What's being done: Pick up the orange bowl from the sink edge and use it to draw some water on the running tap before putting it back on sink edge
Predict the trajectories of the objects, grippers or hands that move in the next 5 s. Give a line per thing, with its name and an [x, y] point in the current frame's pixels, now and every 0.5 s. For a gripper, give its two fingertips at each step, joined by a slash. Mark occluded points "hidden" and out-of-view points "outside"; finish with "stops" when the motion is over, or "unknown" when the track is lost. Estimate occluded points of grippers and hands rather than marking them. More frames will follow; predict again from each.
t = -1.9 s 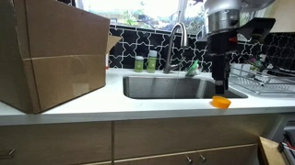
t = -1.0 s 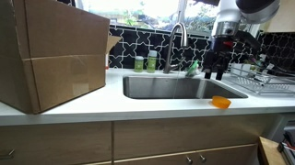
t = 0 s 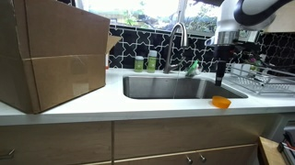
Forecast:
orange bowl: [221, 102] [221, 102] [221, 102] [221, 102] [223, 94] [225, 85] [223, 80] [206, 72] [193, 68] [187, 68] [185, 68]
gripper: [218, 83]/[218, 86] [221, 90]/[222, 94] [223, 96]/[224, 99] [224, 101]/[224, 103] [225, 102]/[225, 102] [225, 88]/[225, 88] [226, 82]/[226, 82] [211, 72]/[211, 72] [197, 71]/[197, 71] [191, 71]/[191, 71] [190, 72]/[189, 71]

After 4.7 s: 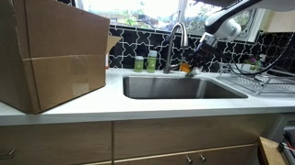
orange bowl: [185, 68] [185, 68] [184, 68] [186, 69] [190, 71] [207, 76] [214, 82] [217, 88] [224, 92] [230, 95] [229, 97]
gripper: [190, 71]/[190, 71] [190, 72]/[189, 71] [189, 72]/[188, 72] [190, 72]/[189, 72] [195, 75]/[194, 74] [212, 79]/[211, 78] [221, 82]/[221, 82] [221, 87]/[221, 87] [230, 96]/[230, 96] [234, 97]/[234, 97] [233, 99]/[233, 99]

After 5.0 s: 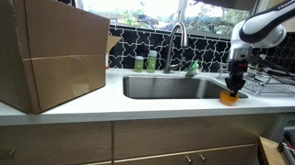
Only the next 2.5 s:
gripper: [233, 99]/[233, 99] [234, 101]/[233, 101] [232, 100]/[228, 100] [232, 96]/[224, 95] [231, 96]/[223, 95] [229, 78]/[219, 78]

